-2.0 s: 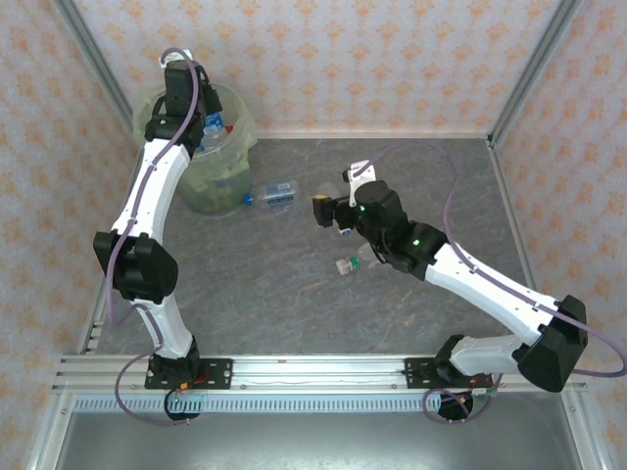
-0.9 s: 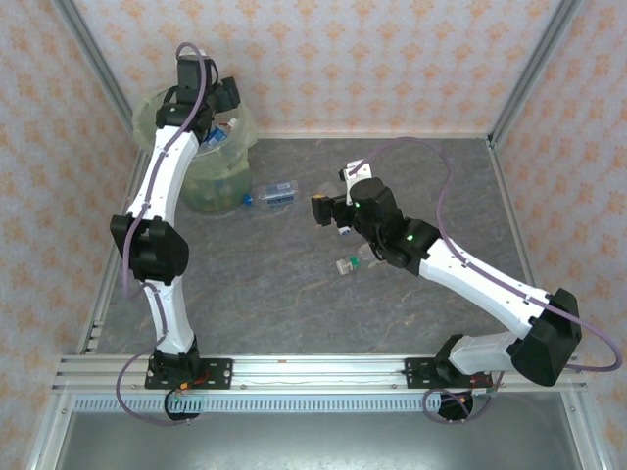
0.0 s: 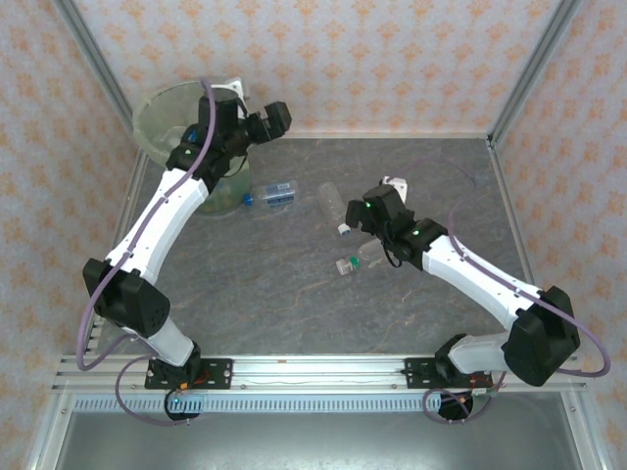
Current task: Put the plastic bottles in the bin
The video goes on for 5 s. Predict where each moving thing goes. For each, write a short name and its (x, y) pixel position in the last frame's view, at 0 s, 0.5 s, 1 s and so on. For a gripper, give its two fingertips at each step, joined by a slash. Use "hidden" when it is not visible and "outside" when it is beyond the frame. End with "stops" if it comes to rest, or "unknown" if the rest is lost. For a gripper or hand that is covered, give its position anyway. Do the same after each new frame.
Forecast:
robot's left gripper: (248, 121)/(281, 110) (254, 135)/(287, 126) (252, 141)/(286, 135) (255, 142)/(288, 136) (257, 146)/(288, 137) (251, 144)/(283, 130) (247, 160)/(279, 151) (241, 164)/(274, 155) (246, 165)/(279, 156) (247, 162)/(279, 153) (255, 162)/(287, 154)
robot's right gripper: (357, 208)/(393, 214) (365, 241)/(395, 259) (350, 255)/(378, 274) (367, 271)/(388, 284) (364, 263)/(391, 273) (363, 240)/(395, 249) (344, 232)/(375, 240) (346, 239)/(375, 249) (353, 241)/(384, 250) (354, 246)/(384, 255) (357, 263)/(386, 272)

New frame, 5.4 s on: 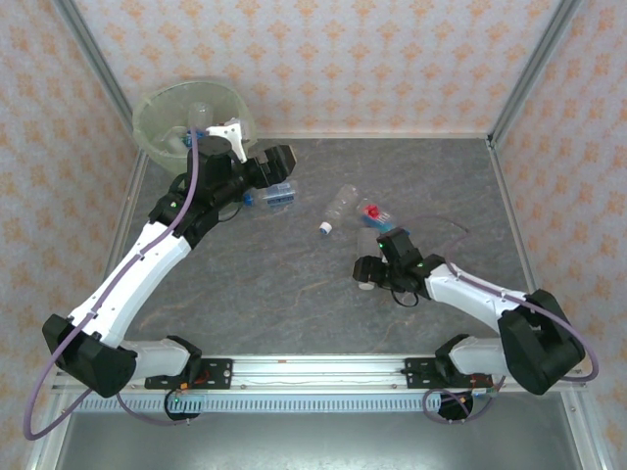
clear bottle with green neck band: (367, 258) (367, 255) (367, 245) (344, 199) (325, 190) (325, 191) (329, 190) (310, 180) (244, 134) (195, 108) (180, 102)
robot's left gripper: (256, 159)/(288, 151) (252, 157)/(285, 149) (243, 157)/(268, 143) (272, 154)/(288, 143) (298, 167)/(314, 160) (316, 175)/(332, 169) (320, 172)/(332, 169) (307, 162)/(320, 160) (227, 118)/(242, 111) (162, 100)/(174, 85) (154, 104)/(156, 85)
robot's right gripper: (359, 272)/(383, 278) (362, 275)/(375, 277) (363, 266)/(374, 267) (339, 225)/(350, 225) (322, 219)/(334, 218) (321, 220)/(332, 219) (323, 219)/(335, 217) (319, 220)/(354, 218) (331, 215)/(365, 217) (331, 213)/(366, 214) (340, 214)/(375, 216)

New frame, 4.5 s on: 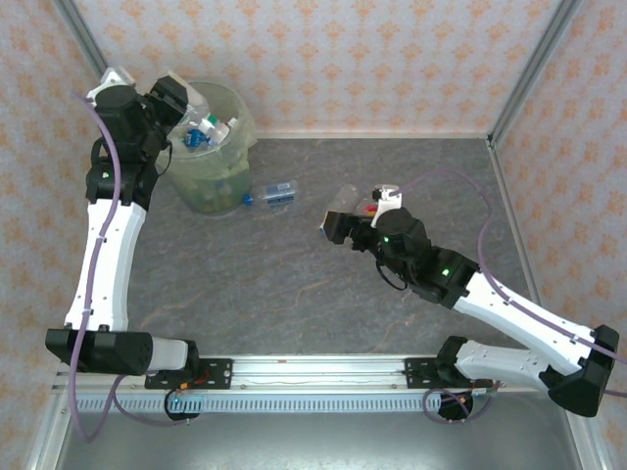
clear bottle with green neck band: (195, 108) (180, 102) (186, 106) (191, 111) (194, 115) (196, 119) stops
robot's left gripper: (161, 100)/(173, 84) (155, 104)/(156, 86) (159, 94)/(159, 74) (160, 110)/(162, 72) (140, 99)/(144, 58) (176, 106)/(185, 71) (168, 110)/(177, 75) (165, 93)/(179, 58) (193, 130)/(216, 103) (186, 146)/(213, 125) (184, 155)/(213, 134)
robot's right gripper: (331, 213)/(366, 214) (340, 214)/(375, 216) (345, 214)/(380, 217) (345, 216)/(379, 219) (342, 215)/(376, 218) (341, 216)/(375, 219) (343, 216)/(377, 220) (356, 206)/(392, 217) (331, 205)/(359, 216) (321, 219)/(343, 230) (321, 224)/(335, 231)

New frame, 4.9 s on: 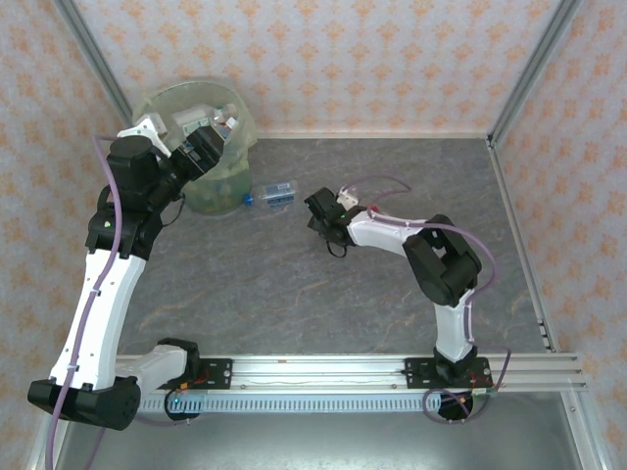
plain clear bottle with white cap: (340, 208) (335, 204) (325, 179) (306, 174) (301, 175) (296, 176) (291, 176) (281, 170) (238, 141) (193, 120) hidden
robot's left gripper: (185, 154)/(213, 133) (183, 155)/(212, 134) (177, 146)/(199, 119) (200, 130)/(217, 109) (259, 157)/(276, 145) (280, 167)/(298, 158) (276, 149)/(297, 140) (281, 150)/(297, 144) (215, 106)/(232, 96) (142, 84)/(165, 72) (102, 74)/(127, 61)
robot's right gripper: (319, 221)/(336, 230) (327, 225)/(335, 228) (319, 209)/(328, 210) (309, 208)/(318, 206) (297, 204)/(306, 201) (294, 205)/(304, 203) (292, 207)/(301, 204) (286, 208)/(307, 203) (297, 202)/(335, 195) (303, 199)/(341, 192) (293, 189)/(331, 183)

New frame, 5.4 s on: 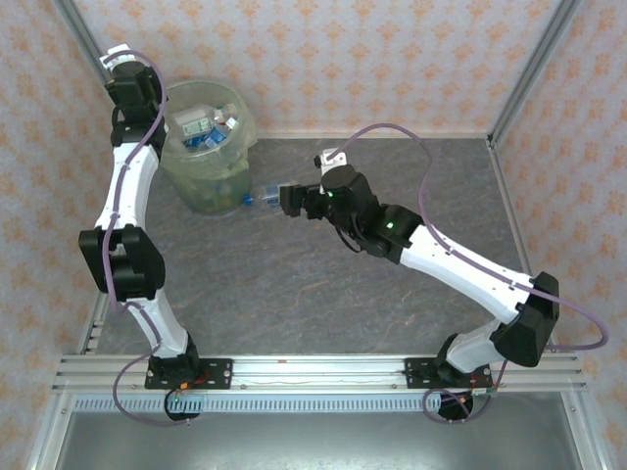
robot's left gripper: (117, 81)/(140, 72) (134, 89)/(156, 82) (131, 99)/(161, 91) (124, 62)/(155, 51) (145, 83)/(168, 74) (160, 74)/(182, 67) (184, 79)/(205, 69) (183, 74)/(206, 61) (174, 63)/(203, 49) (219, 132)/(248, 121) (213, 156)/(241, 144)
robot's right gripper: (287, 188)/(326, 182) (287, 192)/(326, 185) (287, 191)/(325, 185) (287, 194)/(325, 188) (289, 194)/(326, 188) (291, 196)/(328, 191) (294, 197)/(332, 193) (300, 194)/(338, 192) (335, 182)/(373, 186) (383, 199)/(416, 210) (386, 220)/(416, 231)

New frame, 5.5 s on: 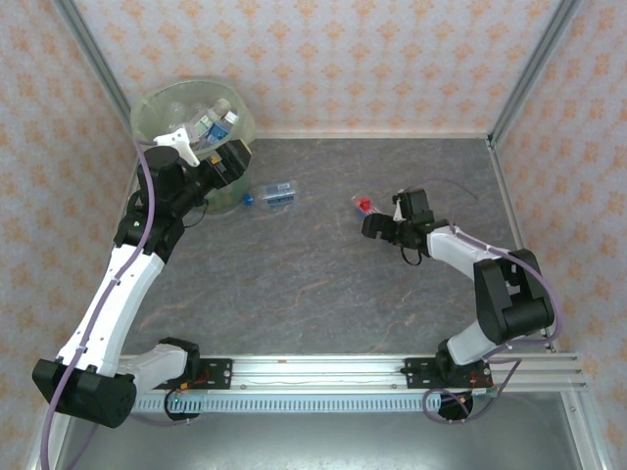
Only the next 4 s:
bottle with red flower label: (372, 212) (373, 210) (372, 201) (359, 185) (329, 172) (314, 167) (313, 166) (284, 137) (231, 92)
robot's left gripper: (216, 159)/(243, 145) (216, 159)/(243, 145) (216, 160)/(243, 145) (244, 163)/(263, 143) (290, 172)/(307, 156) (301, 175)/(316, 162) (306, 171)/(316, 162) (298, 155)/(306, 146) (222, 99)/(226, 85)
robot's right gripper: (368, 227)/(396, 234) (365, 231)/(386, 233) (371, 227)/(380, 228) (360, 208)/(369, 208) (327, 192)/(336, 190) (319, 199)/(329, 196) (317, 199)/(330, 195) (318, 193)/(354, 185) (332, 190)/(369, 184)

